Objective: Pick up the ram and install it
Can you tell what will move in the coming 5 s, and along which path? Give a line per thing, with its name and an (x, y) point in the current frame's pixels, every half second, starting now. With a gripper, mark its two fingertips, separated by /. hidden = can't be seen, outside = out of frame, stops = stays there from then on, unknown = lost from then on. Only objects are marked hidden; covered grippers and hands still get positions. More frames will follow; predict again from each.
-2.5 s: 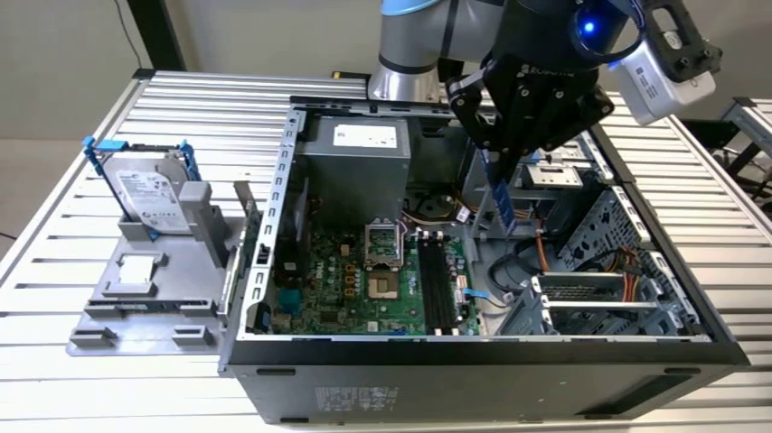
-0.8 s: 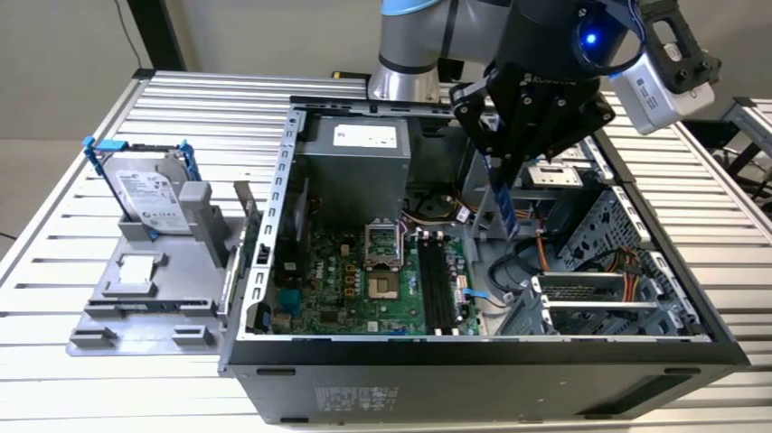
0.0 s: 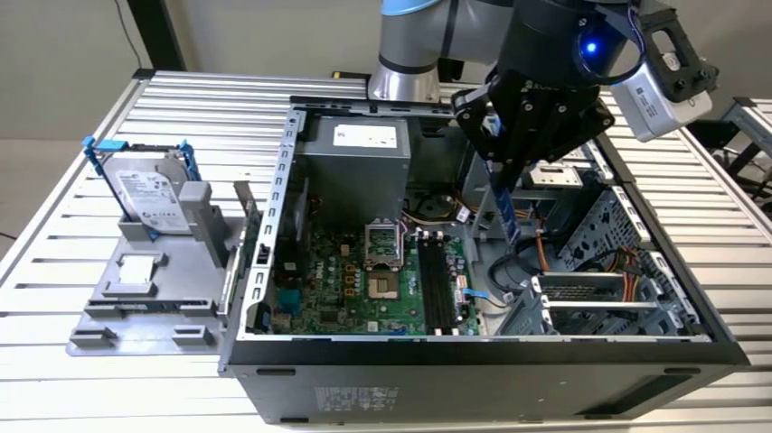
blue RAM stick: (499, 191) (499, 194) (498, 197) (498, 200) (497, 203) (496, 206) (495, 209) (494, 212) (494, 216) (492, 220) (490, 224)
gripper: (501, 186)/(501, 186) (501, 188)/(501, 188) (501, 191)/(501, 191) (501, 194)/(501, 194) (500, 196)/(500, 196) (499, 198)/(499, 198) (498, 201)/(498, 201) (498, 203)/(498, 203) (497, 206)/(497, 206) (496, 209)/(496, 209) (494, 215)/(494, 215)

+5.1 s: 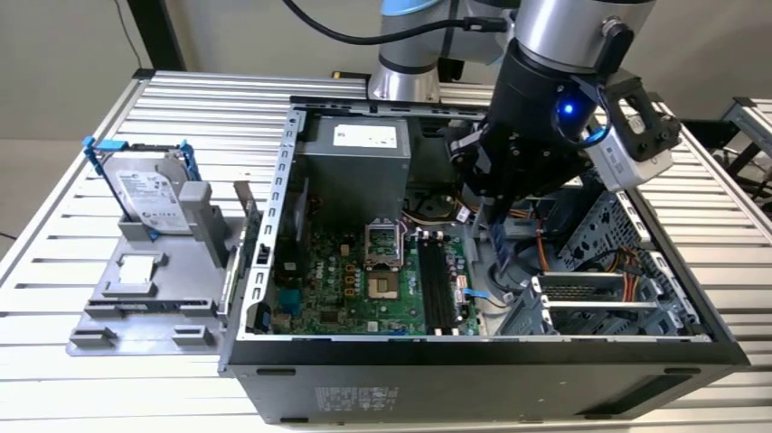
blue RAM stick: (490, 225) (486, 230) (482, 235) (478, 240) (474, 246) (472, 250) (469, 255) (467, 259) (466, 262) (463, 267) (461, 271)
gripper: (494, 216)/(494, 216) (490, 221)/(490, 221) (485, 226)/(485, 226) (479, 231)/(479, 231) (475, 236)/(475, 236) (472, 240)/(472, 240) (470, 244)/(470, 244) (469, 249)/(469, 249) (467, 253)/(467, 253) (466, 258)/(466, 258) (464, 262)/(464, 262)

